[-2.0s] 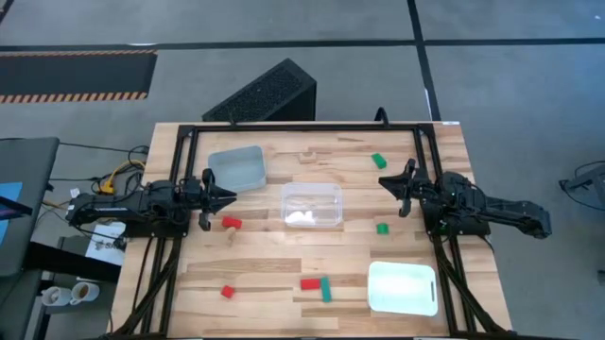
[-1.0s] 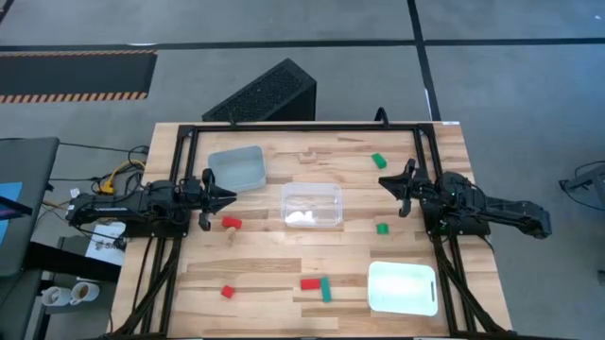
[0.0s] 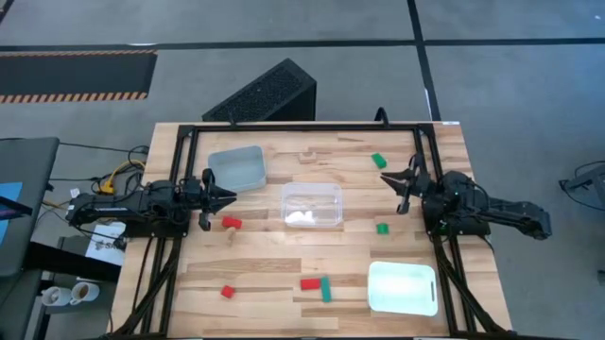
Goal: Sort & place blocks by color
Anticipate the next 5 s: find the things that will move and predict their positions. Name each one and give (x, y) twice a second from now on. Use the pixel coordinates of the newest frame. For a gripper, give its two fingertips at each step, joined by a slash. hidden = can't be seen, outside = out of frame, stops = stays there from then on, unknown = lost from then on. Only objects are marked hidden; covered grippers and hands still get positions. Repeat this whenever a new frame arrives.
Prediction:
robot's right gripper: (380, 176)/(381, 172) (385, 168)/(386, 164) (395, 143)/(398, 141) (382, 142)/(391, 137) (378, 145)/(394, 140) (378, 155)/(394, 150) (373, 158)/(389, 152) (366, 163)/(381, 157) (369, 170)/(383, 164) (371, 171)/(376, 168) (350, 163)/(356, 158)

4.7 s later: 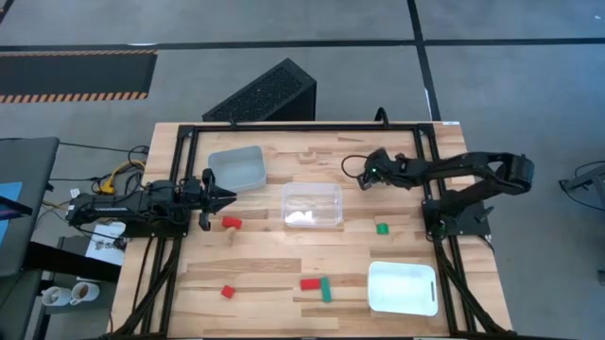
green rectangular block: hidden hidden (323, 197) (313, 198) (307, 205) (308, 209) stops
robot's left gripper: (237, 195)/(237, 198) (237, 195)/(237, 198) (237, 195)/(237, 198) (237, 195)/(237, 198) (237, 195)/(237, 198) (237, 195)/(237, 198) (237, 195)/(237, 198) (237, 195)/(237, 199) (233, 186)/(232, 189) stops
robot's right gripper: (367, 168)/(373, 165) (340, 169)/(344, 163) (324, 198)/(327, 190) (311, 207)/(314, 199) (300, 206)/(304, 196) (298, 203)/(303, 193) (291, 212)/(293, 201) (291, 213)/(293, 203) (291, 213)/(293, 203) (295, 212)/(298, 203) (297, 222)/(298, 214)

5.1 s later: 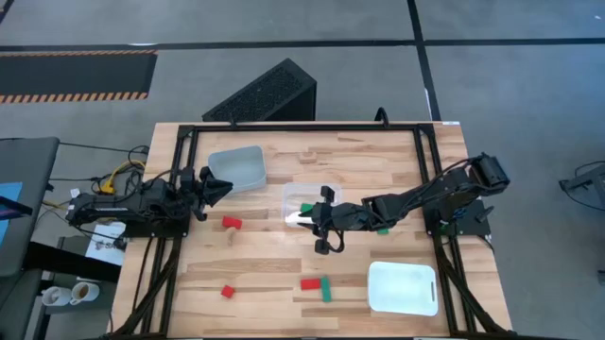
robot's left gripper: (233, 185)/(233, 187) (236, 193)/(236, 196) (251, 207)/(251, 210) (253, 217)/(254, 220) (245, 220)/(245, 223) (247, 217)/(248, 219) (240, 219)/(241, 222) (231, 227)/(232, 230) (225, 226)/(229, 238) stops

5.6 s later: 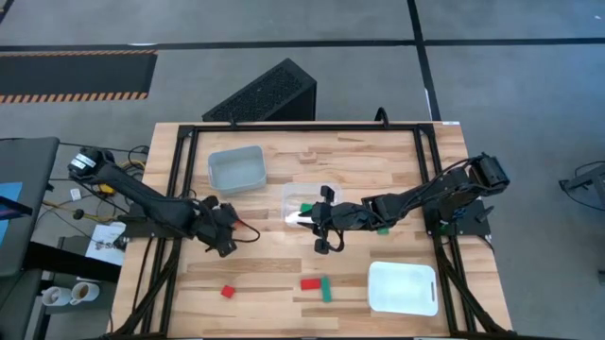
robot's left gripper: (235, 224)/(236, 226) (232, 176)/(233, 178) (235, 163)/(236, 164) (237, 163)/(239, 166) (239, 154)/(246, 161) (239, 171)/(239, 178) (232, 176)/(232, 183) (233, 175)/(233, 182) stops
robot's right gripper: (297, 223)/(298, 215) (295, 225)/(296, 217) (295, 222)/(296, 214) (295, 222)/(297, 214) (296, 223)/(297, 214) (297, 223)/(299, 215) (294, 233)/(294, 225) (302, 260)/(302, 251) (309, 283)/(308, 268) (312, 293)/(309, 277) (310, 289)/(308, 273)

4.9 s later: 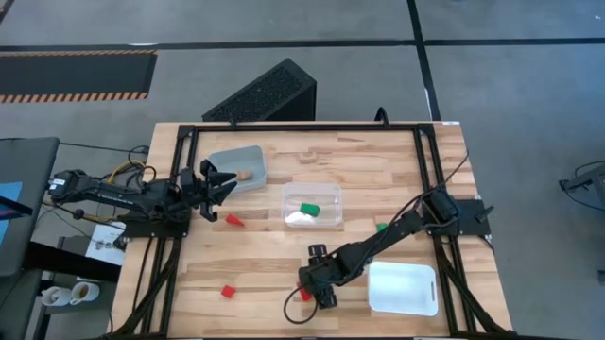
robot's right gripper: (311, 289)/(309, 273) (302, 288)/(301, 271) (296, 291)/(301, 276) (301, 291)/(306, 280) (295, 291)/(300, 279) (294, 291)/(299, 280) (293, 290)/(302, 274) (296, 292)/(309, 273) (303, 287)/(311, 276) (300, 275)/(304, 269) (343, 266)/(349, 260)

